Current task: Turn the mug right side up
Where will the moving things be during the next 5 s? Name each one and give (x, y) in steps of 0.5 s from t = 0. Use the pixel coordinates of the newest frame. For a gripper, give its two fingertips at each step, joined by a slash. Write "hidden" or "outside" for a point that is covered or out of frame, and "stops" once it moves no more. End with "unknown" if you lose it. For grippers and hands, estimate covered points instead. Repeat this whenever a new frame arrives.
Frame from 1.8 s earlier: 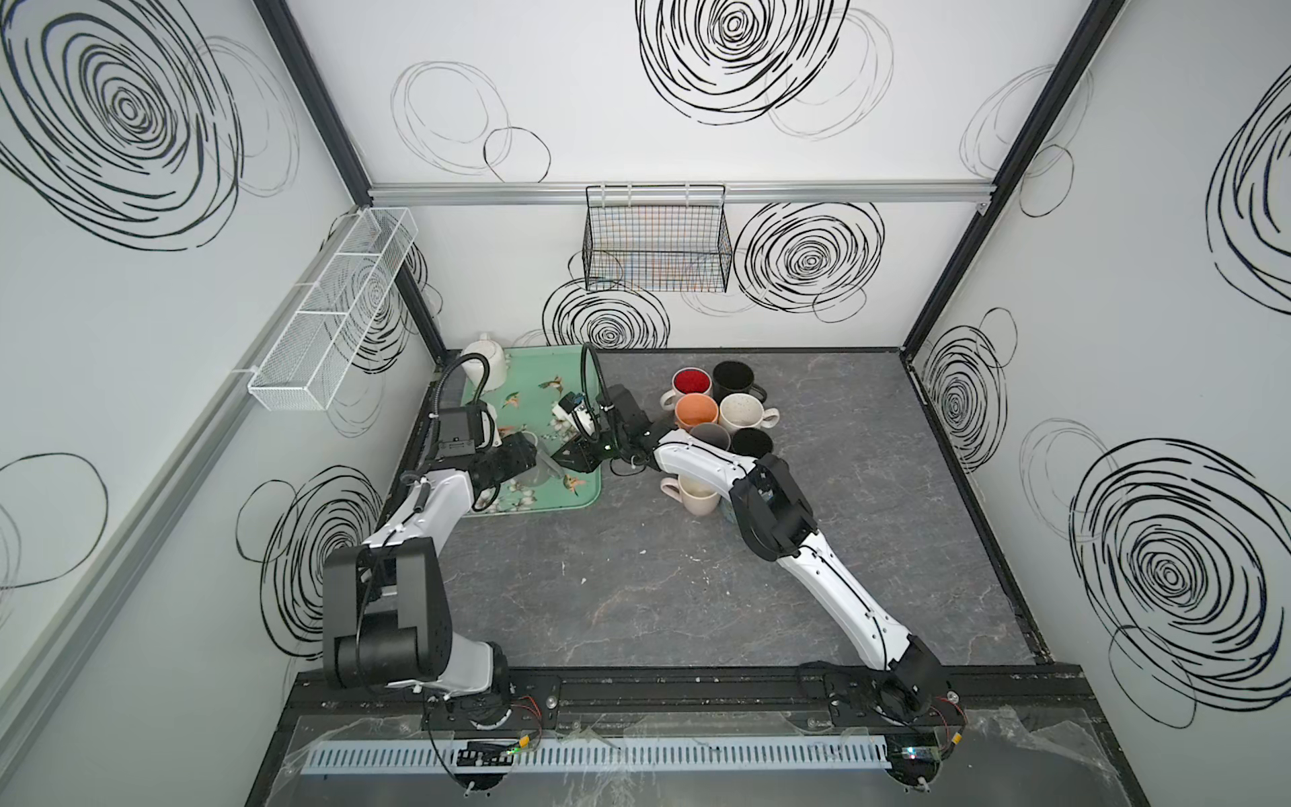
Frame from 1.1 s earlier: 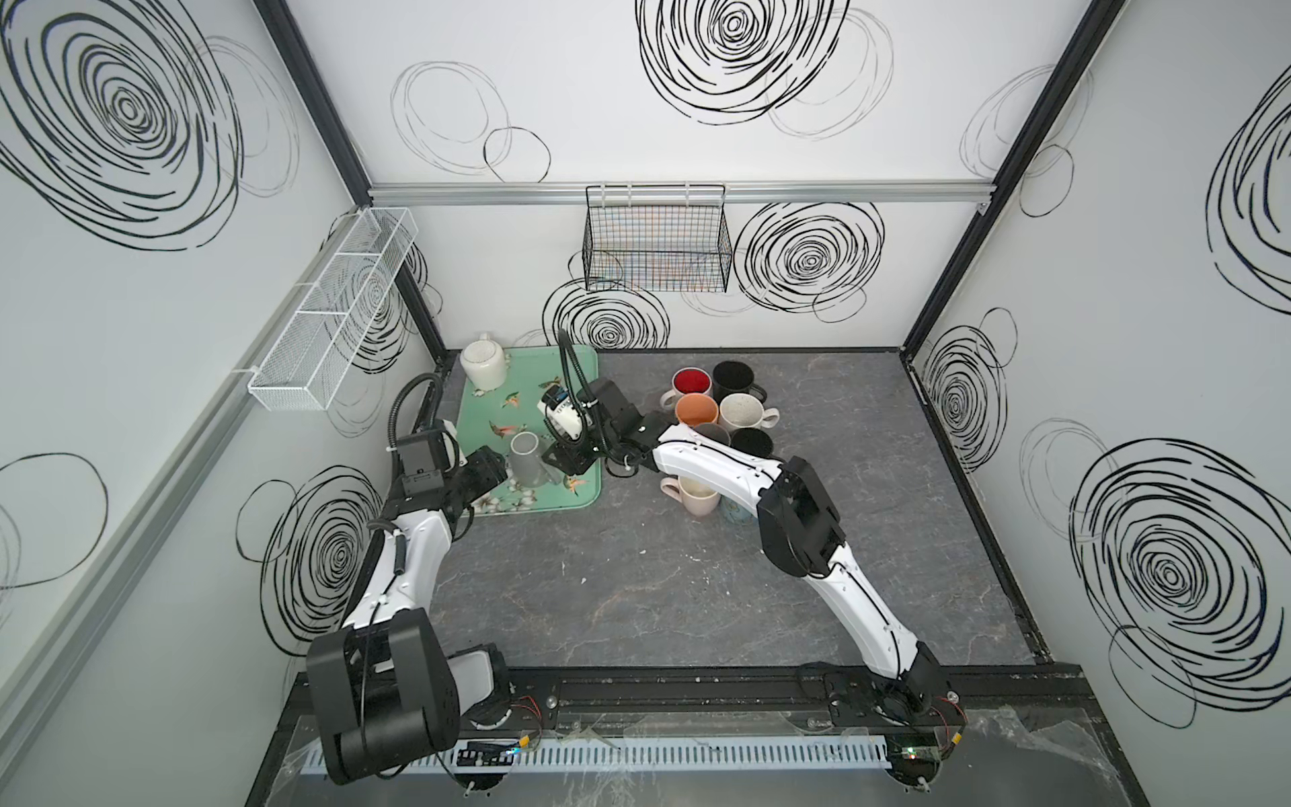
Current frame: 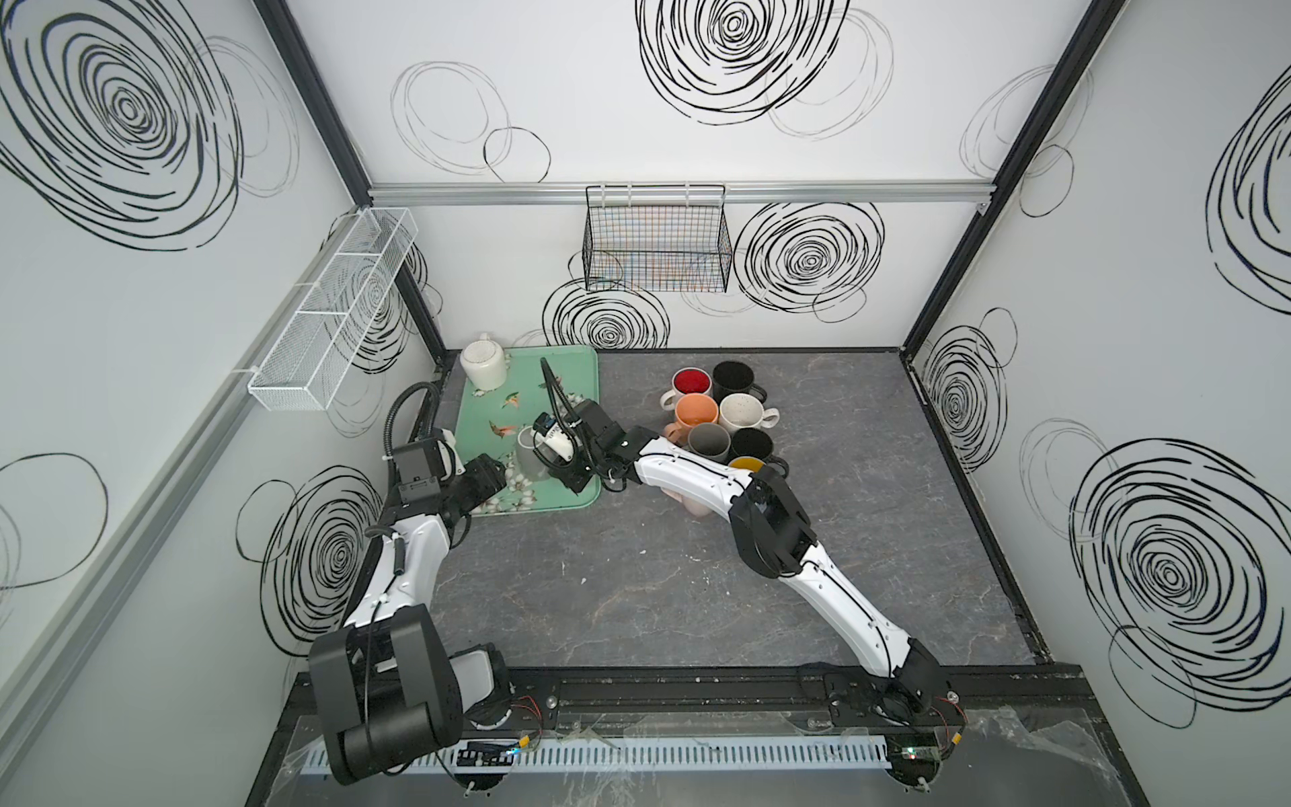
grey mug with cream interior: (533, 452) (556, 428) (561, 401) (561, 372) (564, 352) (573, 346) (578, 344) (620, 367) (692, 458) (714, 522) (706, 529)
robot's left gripper: (480, 484)/(504, 467) (490, 462)/(509, 446) (524, 427)/(538, 417) (563, 411)/(569, 405) (568, 400)/(570, 396) (587, 374)/(586, 373) (595, 384)/(595, 383) (595, 389)/(598, 389) (679, 474)/(684, 480) (676, 523)/(677, 531) (674, 524)/(675, 532)
robot's right gripper: (553, 470)/(556, 467) (573, 460)/(576, 457) (580, 400)/(583, 397) (574, 393)/(576, 391) (572, 387)/(573, 386) (581, 374)/(582, 373) (591, 390)/(601, 381) (682, 381)/(706, 373) (780, 389)/(806, 389) (787, 396)/(812, 396) (793, 396)/(817, 396)

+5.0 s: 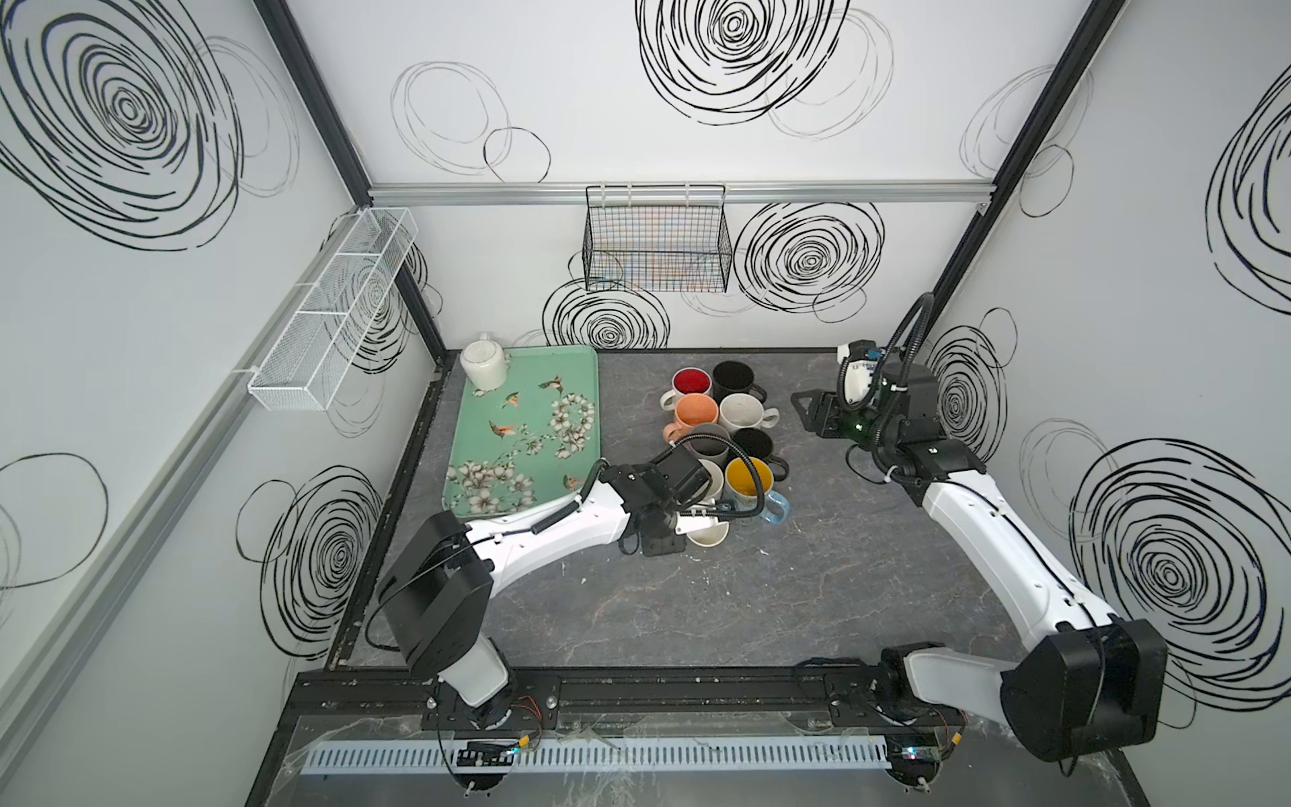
large white mug: (484, 363) (484, 363) (484, 363) (484, 363) hidden hidden (500, 367) (516, 378) (543, 400) (569, 428) (563, 430)
robot's left gripper: (674, 524)/(675, 532) (673, 514)/(678, 536) (637, 462)/(654, 496) (532, 369)/(569, 381) (493, 341)/(536, 335) (466, 347)/(505, 332) (473, 346)/(503, 329) (495, 365)/(524, 352) (522, 415)/(552, 410) (523, 409)/(556, 407) (539, 433)/(569, 429)
robot's right gripper: (793, 396)/(817, 396) (789, 401)/(812, 401) (763, 398)/(785, 397) (627, 400)/(646, 393) (593, 417)/(611, 409) (587, 413)/(603, 405) (595, 414)/(610, 409) (597, 417)/(612, 412) (608, 421)/(623, 417) (596, 384)/(611, 377) (586, 423)/(596, 413)

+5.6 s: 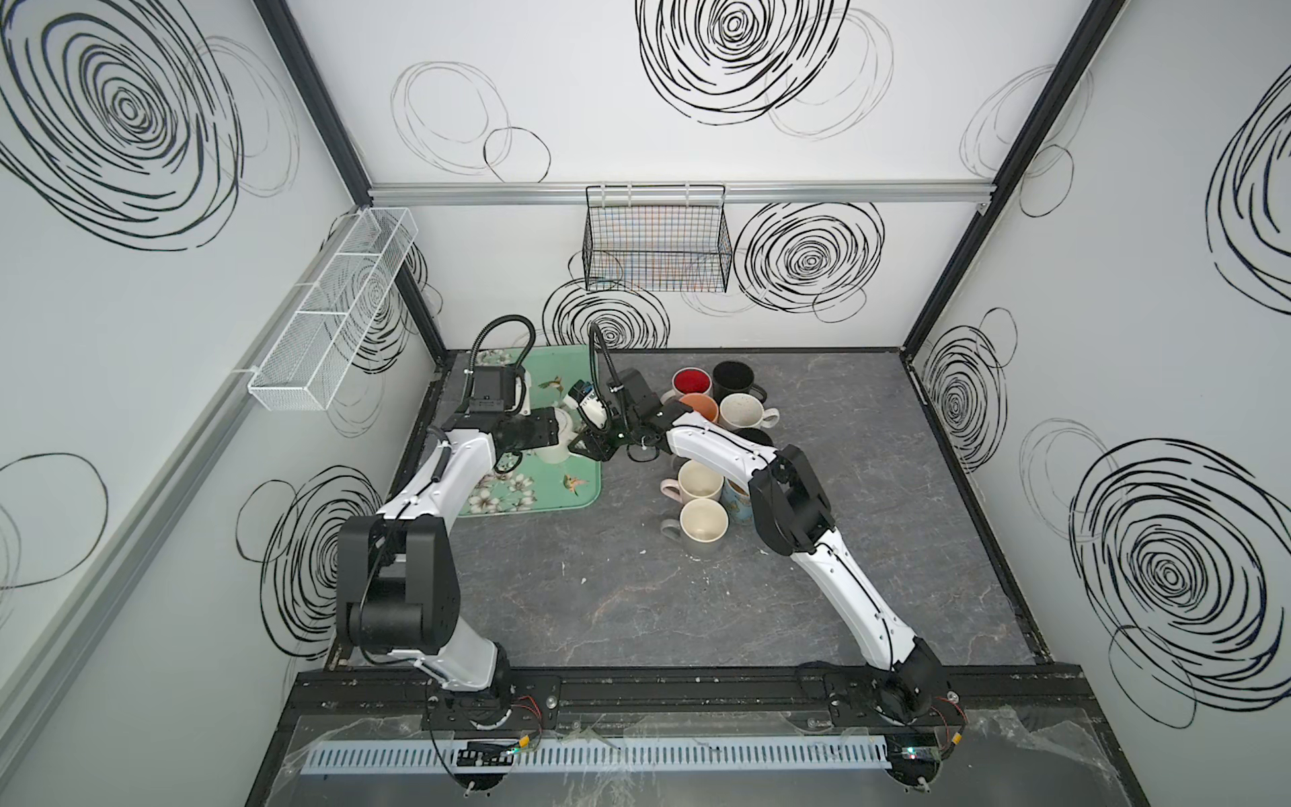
large white mug: (555, 434) (559, 429) (563, 428) hidden hidden hidden hidden (535, 414) (555, 372) (574, 359) (582, 356)
robot's left gripper: (526, 432)/(558, 426) (524, 447)/(557, 438) (531, 454)/(561, 441) (550, 466)/(570, 454) (563, 461)/(584, 449) (567, 459)/(577, 453) (560, 458)/(565, 455) (549, 448)/(553, 443) (566, 397)/(569, 393) (587, 389)/(589, 386) (592, 389)/(594, 386)
robot's right gripper: (572, 446)/(579, 437) (569, 459)/(575, 452) (571, 460)/(577, 452) (597, 440)/(606, 433) (606, 445)/(615, 439) (613, 443)/(621, 437) (622, 427)/(630, 423) (619, 417)/(627, 416) (617, 393)/(622, 397) (612, 370)/(612, 378) (611, 371)/(612, 379)

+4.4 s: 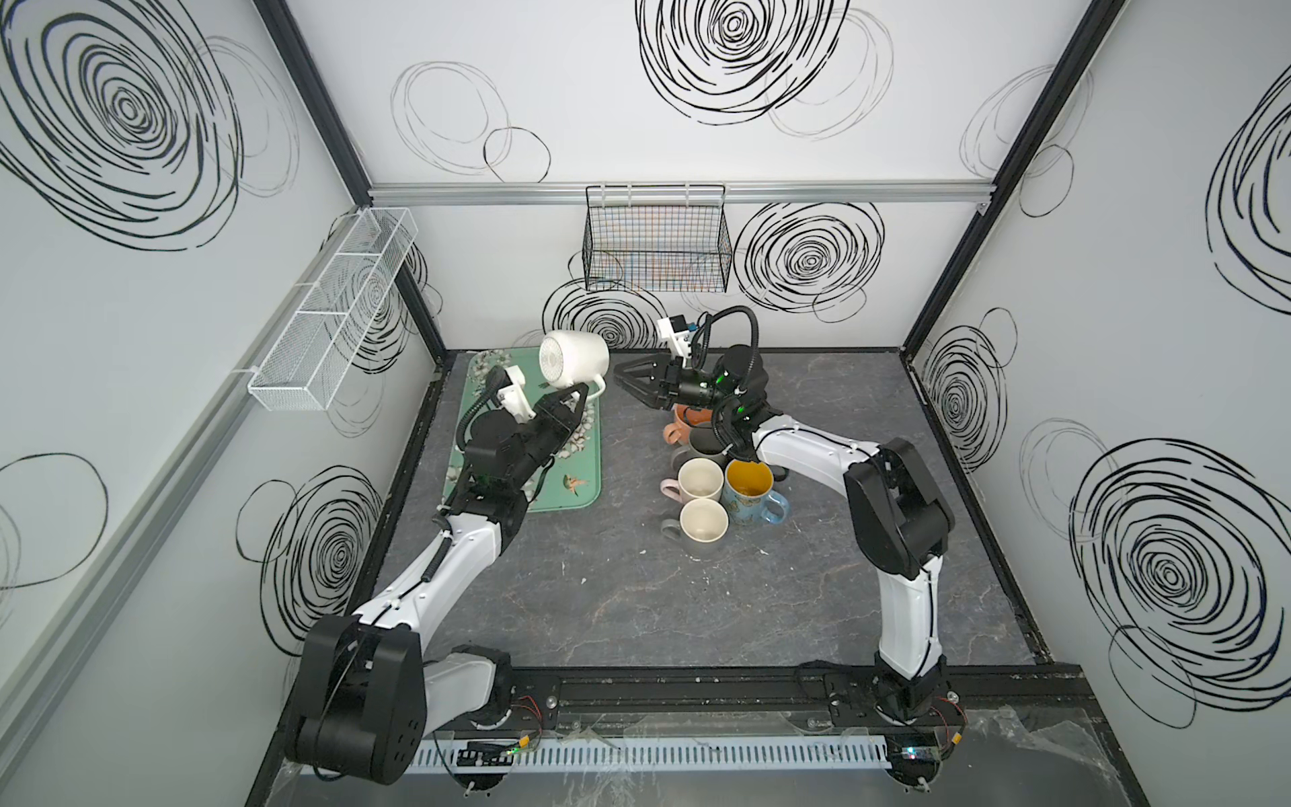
large white mug: (573, 359) (581, 357) (584, 352) (592, 346) (600, 343) (635, 354) (724, 432) (769, 543) (761, 545) stops
robot's left gripper: (584, 390)/(586, 387) (592, 389)/(594, 385) (595, 383)/(596, 380) (605, 384)/(607, 380) (609, 386)/(611, 383) (620, 385)/(629, 381) (618, 391)/(628, 388) (599, 392)/(611, 386) (586, 394)/(599, 387) (571, 391)/(585, 385) (533, 392)/(549, 384)
robot's right gripper: (615, 370)/(615, 378) (611, 370)/(611, 379) (618, 379)/(620, 388) (608, 373)/(607, 378) (615, 370)/(615, 371) (648, 370)/(650, 369) (751, 453)/(754, 448) (797, 554)/(800, 548) (788, 556)/(791, 551) (778, 551)/(780, 545) (776, 542)/(792, 514)

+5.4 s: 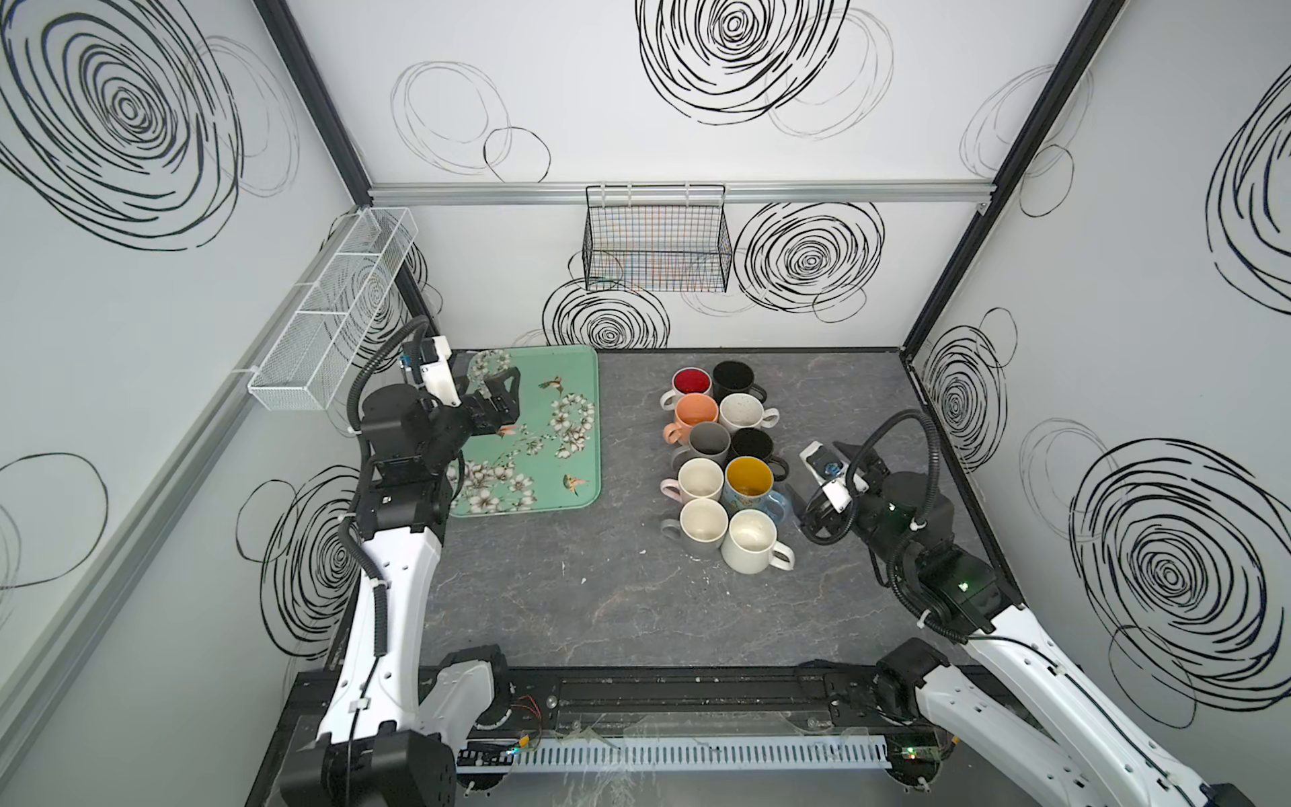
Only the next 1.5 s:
robot's left gripper: (467, 379)/(514, 372) (437, 472)/(492, 457) (453, 482)/(504, 466) (492, 471)/(542, 465)
robot's right gripper: (789, 484)/(833, 445) (873, 462)/(930, 472) (872, 467)/(924, 484) (855, 463)/(904, 475)

